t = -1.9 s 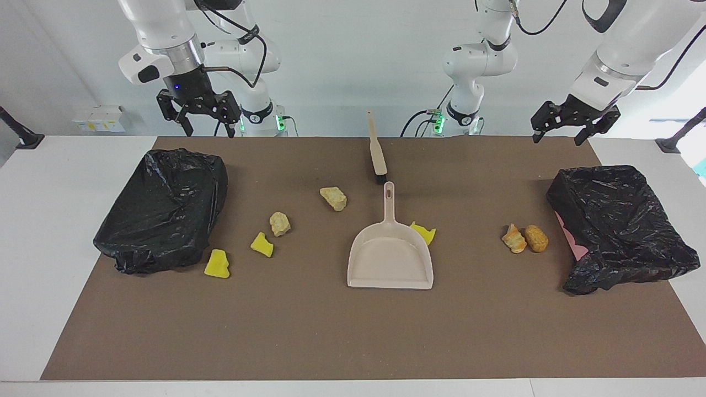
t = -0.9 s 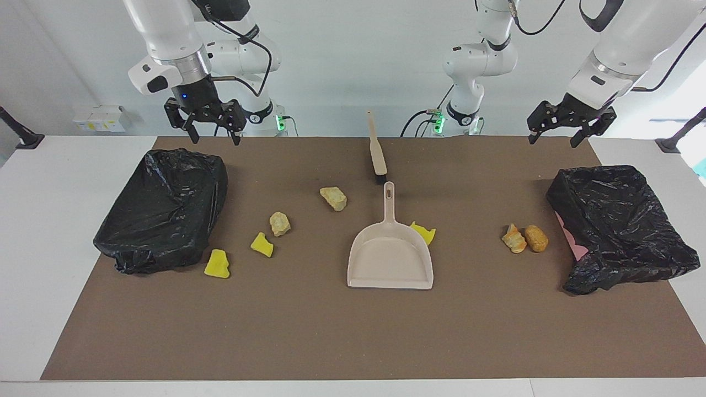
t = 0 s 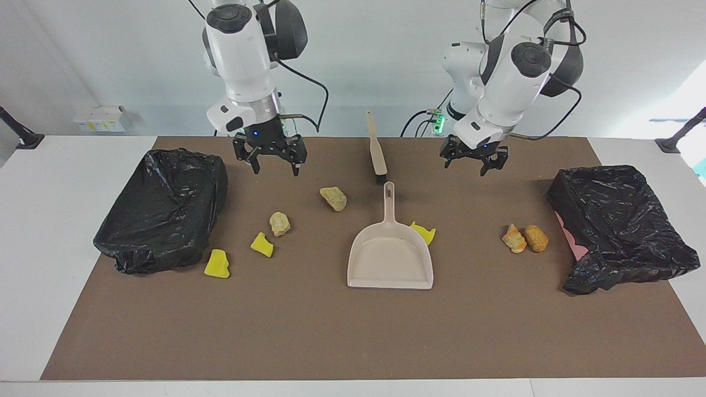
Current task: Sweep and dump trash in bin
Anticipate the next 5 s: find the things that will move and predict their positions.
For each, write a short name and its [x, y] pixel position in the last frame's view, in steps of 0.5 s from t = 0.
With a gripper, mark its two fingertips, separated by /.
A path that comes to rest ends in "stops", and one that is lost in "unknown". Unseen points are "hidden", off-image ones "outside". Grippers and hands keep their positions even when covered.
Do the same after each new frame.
beige dustpan: [389, 251] [389, 251] [389, 251] [389, 251] [389, 252] [379, 261] [358, 275] [359, 271] [363, 262] [365, 257] [364, 255]
beige hand brush: [377, 152] [377, 152] [377, 152] hidden hidden hidden [377, 152] [376, 153] [403, 169] [445, 187] [500, 204]
robot's left gripper: [448, 166]/[481, 173] [421, 165]/[451, 171] [403, 157]/[431, 162] [384, 143]/[410, 145] [367, 134]/[392, 136] [362, 136]/[387, 138] [363, 138]/[385, 140] [372, 139]/[378, 140] [386, 148]/[393, 147] [429, 171]/[436, 168] [481, 187]/[489, 184]
robot's right gripper: [259, 171]/[295, 173] [312, 199]/[346, 200] [354, 200]/[386, 199] [372, 205]/[401, 203] [379, 209]/[393, 208] [374, 216]/[384, 215] [341, 226]/[352, 224] [323, 230]/[332, 225] [319, 232]/[326, 225] stops

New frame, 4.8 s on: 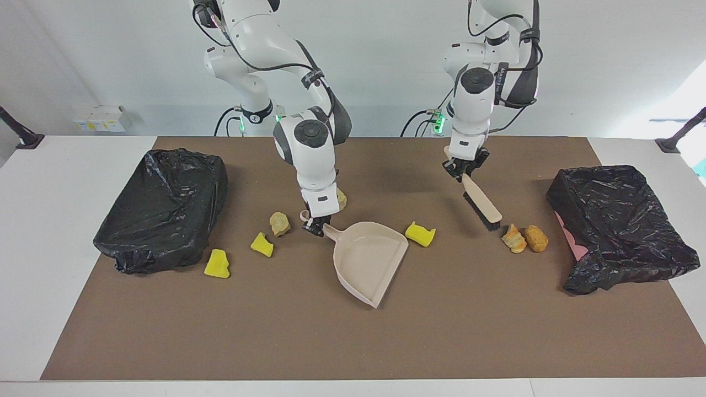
beige dustpan: [365, 257] [362, 253] [353, 251] [359, 245] [362, 241] [362, 241] [362, 241] [362, 241] [362, 241] [362, 242] [349, 250]
beige hand brush: [478, 197] [529, 212] [554, 212] [529, 215] [500, 217] [464, 213] [436, 208] [410, 210] [375, 210] [394, 217] [402, 197]
yellow sponge piece: [420, 234] [420, 234] [420, 234] [420, 234] [420, 234] [415, 236] [403, 242] [372, 249] [361, 255] [360, 256] [346, 264]
golden croissant piece: [514, 238] [514, 238] [510, 237] [496, 234] [473, 233] [441, 233] [413, 233] [390, 240] [365, 240] [362, 242] [348, 249]
brown bread roll: [536, 238] [536, 238] [532, 238] [515, 239] [491, 239] [459, 237] [431, 234] [404, 237] [355, 228] [356, 223] [345, 230]
robot's left gripper: [459, 181]/[466, 178] [511, 194]/[519, 191] [551, 192]/[560, 190] [527, 198]/[535, 198] [489, 201]/[496, 200] [441, 194]/[448, 192] [423, 193]/[430, 191] [398, 194]/[405, 194] [364, 192]/[371, 192] [380, 199]/[387, 198] [391, 180]/[398, 179]
robot's right gripper: [320, 235]/[326, 228] [315, 239]/[319, 231] [304, 243]/[306, 234] [314, 240]/[315, 231] [314, 241]/[316, 233] [315, 241]/[316, 233] [315, 242]/[316, 233] [314, 242]/[316, 233] [314, 242]/[315, 233] [314, 242]/[315, 233] [304, 245]/[306, 236]

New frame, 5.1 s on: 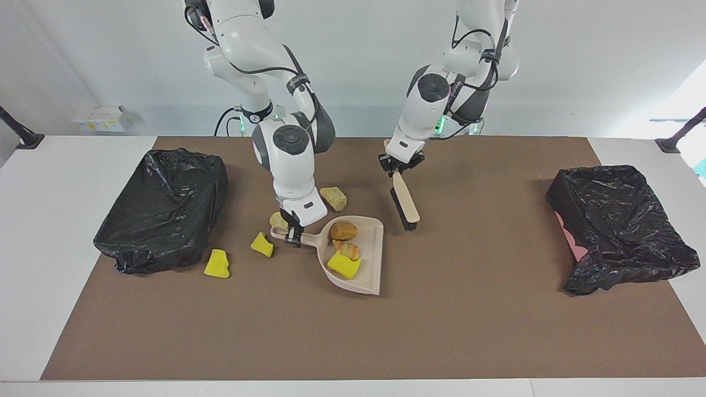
beige dustpan: [347, 251] [300, 248] [240, 236] [202, 202] [170, 189] [148, 182] [142, 170] [139, 162] [137, 150] [145, 145] [165, 161]
beige hand brush: [403, 194] [395, 173] [390, 167] stops
yellow sponge piece: [344, 265] [291, 260] [229, 250] [193, 215] [163, 204] [151, 197] [162, 192] [167, 189] [169, 194] [160, 205] [160, 205]
golden croissant piece: [346, 250] [299, 246] [239, 234] [203, 200] [173, 188] [163, 182] [190, 179] [192, 174] [192, 174] [192, 174] hidden
brown bread roll: [343, 230] [299, 224] [242, 212] [206, 179] [178, 169] [170, 167] [204, 176] [199, 187] stops
robot's left gripper: [390, 176]/[398, 176] [382, 152]/[389, 151] [379, 152]/[387, 152] [380, 166]/[404, 161] [397, 183]/[424, 180] [420, 187]/[452, 187] [427, 183]/[462, 188] [436, 184]/[471, 188] [478, 193]/[514, 194] [524, 184]/[558, 180] [542, 167]/[577, 165]
robot's right gripper: [298, 246]/[300, 237] [244, 231]/[249, 222] [184, 222]/[191, 213] [145, 185]/[153, 176] [105, 169]/[112, 161] [90, 161]/[95, 152] [84, 148]/[87, 139] [85, 133]/[89, 123] [90, 112]/[96, 103] [100, 100]/[107, 93] [108, 112]/[116, 105]

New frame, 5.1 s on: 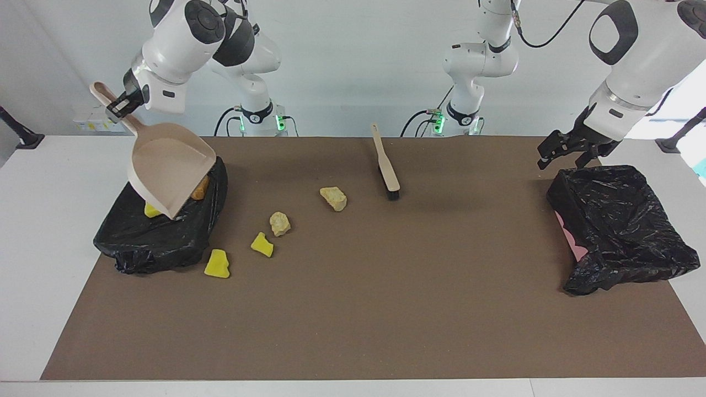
beige dustpan: [168, 163] [205, 200] [258, 233] [325, 258] [370, 271] [388, 269] [398, 268] stops
robot's left gripper: [543, 166]/[578, 165] [544, 157]/[580, 157] [542, 156]/[580, 157] [541, 150]/[578, 151] [541, 150]/[578, 151] [541, 150]/[578, 151] [541, 150]/[578, 151] [541, 152]/[578, 154] [529, 167]/[567, 170] [474, 195]/[510, 198] [413, 217]/[447, 219]
robot's right gripper: [112, 118]/[121, 111] [162, 151]/[174, 146] [236, 185]/[248, 183] [318, 207]/[330, 207] [365, 220]/[375, 220] [385, 220]/[396, 220] [389, 221]/[399, 221] [387, 221]/[399, 221] [377, 213]/[400, 212] [351, 169]/[385, 168] [359, 145]/[390, 142]

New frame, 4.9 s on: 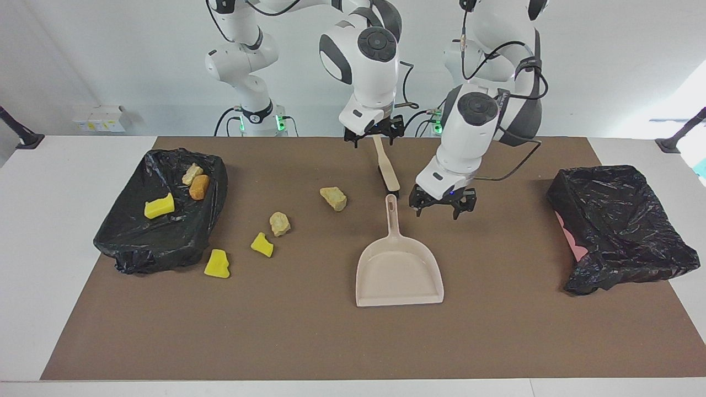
beige dustpan: [398, 268] [398, 268] [398, 268] [404, 270] [426, 276] [451, 266] [449, 247] [434, 223] [408, 205] [390, 195] [382, 192]
beige hand brush: [386, 168] [386, 168] [386, 168] [386, 168] [385, 168] [362, 158] [306, 163] [257, 195] [215, 223] [212, 238] [229, 240]
yellow sponge wedge: [217, 264] [217, 264] [217, 264] [217, 264] [217, 264] [217, 264] [217, 264] [217, 264] [217, 264] [219, 264] [232, 262]
robot's left gripper: [420, 214]/[454, 217] [388, 223]/[419, 225] [385, 222]/[410, 223] [393, 224]/[403, 224] [413, 226]/[424, 226] [454, 210]/[465, 212] [466, 201]/[477, 206] [480, 192]/[487, 200] [451, 186]/[454, 195] [428, 172]/[431, 180] [419, 167]/[423, 173]
robot's right gripper: [357, 145]/[389, 143] [359, 142]/[387, 139] [366, 148]/[391, 145] [368, 147]/[390, 144] [375, 147]/[382, 146] [357, 132]/[364, 131] [314, 133]/[321, 136] [259, 165]/[268, 168] [218, 190]/[227, 193] [213, 204]/[222, 206] [232, 206]/[240, 208]

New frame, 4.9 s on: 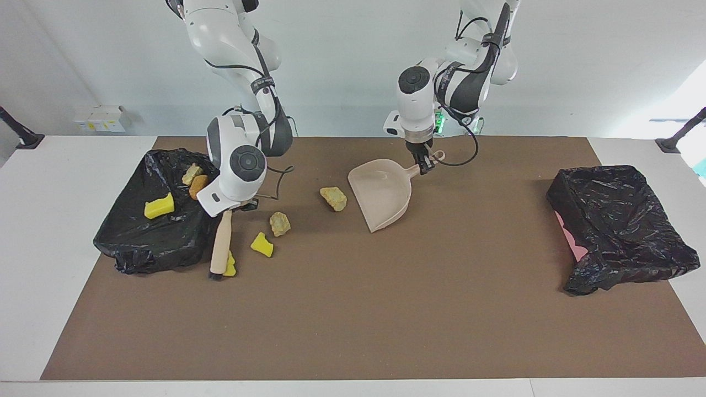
beige dustpan: [382, 192] [381, 192] [378, 193] [374, 196] [372, 199] [372, 197] [373, 197] [377, 198] [384, 205] [393, 210] [396, 211]
beige hand brush: [222, 241] [271, 230] [318, 213] [348, 196] [336, 188] [311, 186] [330, 191] [344, 194] [348, 195] [346, 189] [330, 191]
yellow sponge wedge: [225, 264] [276, 250] [325, 230] [358, 215] [366, 212] [364, 211] [365, 211] [369, 214] [382, 222] [395, 229] [399, 229]
small yellow sponge piece: [261, 245] [290, 235] [335, 212] [363, 197] [369, 193] [371, 192] [377, 192] [383, 194] [389, 199] [400, 203] [405, 204]
pale beige lump: [280, 224] [290, 217] [312, 205] [321, 202] [320, 202] [327, 201] [342, 200] [358, 201] [373, 208] [387, 214] [392, 215]
oblong beige lump: [333, 198] [333, 198] [334, 195] [338, 188] [340, 187] [343, 185] [350, 183] [355, 184] [357, 190] [343, 195] [332, 198]
robot's left gripper: [419, 167]/[423, 174] [419, 167]/[423, 173] [416, 170]/[420, 176] [413, 172]/[417, 178] [409, 181]/[413, 188] [415, 184]/[417, 191] [414, 183]/[417, 190] [414, 184]/[417, 191] [420, 189]/[423, 196] [437, 199]/[440, 207] [441, 198]/[444, 206]
robot's right gripper: [225, 207]/[234, 209] [274, 197]/[282, 197] [312, 182]/[320, 182] [344, 164]/[352, 163] [330, 152]/[339, 152] [291, 160]/[300, 160] [310, 167]/[317, 166] [339, 172]/[347, 171] [346, 171]/[354, 170] [339, 157]/[347, 157] [320, 163]/[328, 163]

